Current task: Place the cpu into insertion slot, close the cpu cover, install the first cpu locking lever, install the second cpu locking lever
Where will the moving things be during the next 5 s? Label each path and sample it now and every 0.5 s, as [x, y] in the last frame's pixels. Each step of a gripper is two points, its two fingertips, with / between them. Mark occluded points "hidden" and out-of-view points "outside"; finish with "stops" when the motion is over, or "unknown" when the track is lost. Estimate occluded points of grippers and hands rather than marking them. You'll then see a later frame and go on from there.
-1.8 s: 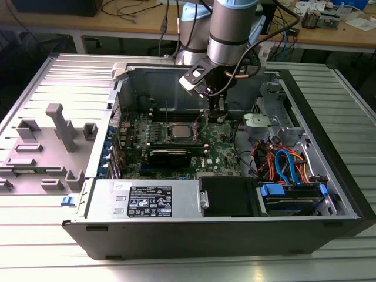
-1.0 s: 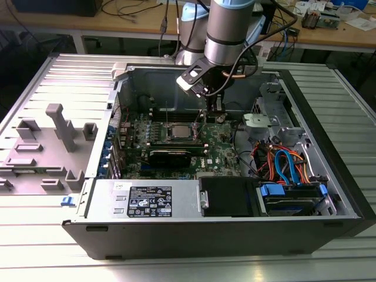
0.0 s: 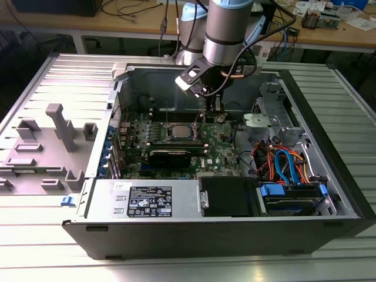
metal cpu socket cover: [199, 123] [198, 123] [197, 123] [196, 123] [195, 123] [192, 125] [186, 128] [182, 131] stops
gripper: [209, 121]/[209, 121] [207, 121]/[207, 121] [206, 121]/[206, 121] [204, 121]/[204, 121] [203, 121]/[203, 121] [202, 121]/[202, 121] [201, 121]/[201, 121] [201, 121]/[201, 121] [200, 121]/[200, 121] [198, 122]/[198, 122] [195, 122]/[195, 122]

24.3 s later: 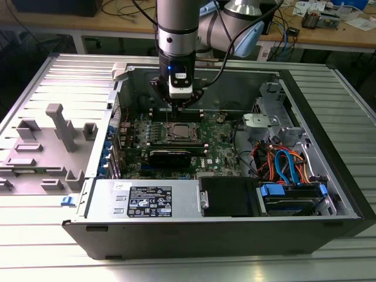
gripper: [176, 115]/[176, 115] [176, 115]/[176, 115] [176, 115]/[176, 115] [176, 115]/[176, 115] [175, 115]/[174, 115] [173, 115]/[172, 115] [172, 115]/[172, 115] [172, 115]/[172, 115] [170, 115]/[170, 115] [170, 115]/[170, 115] [166, 115]/[166, 115]

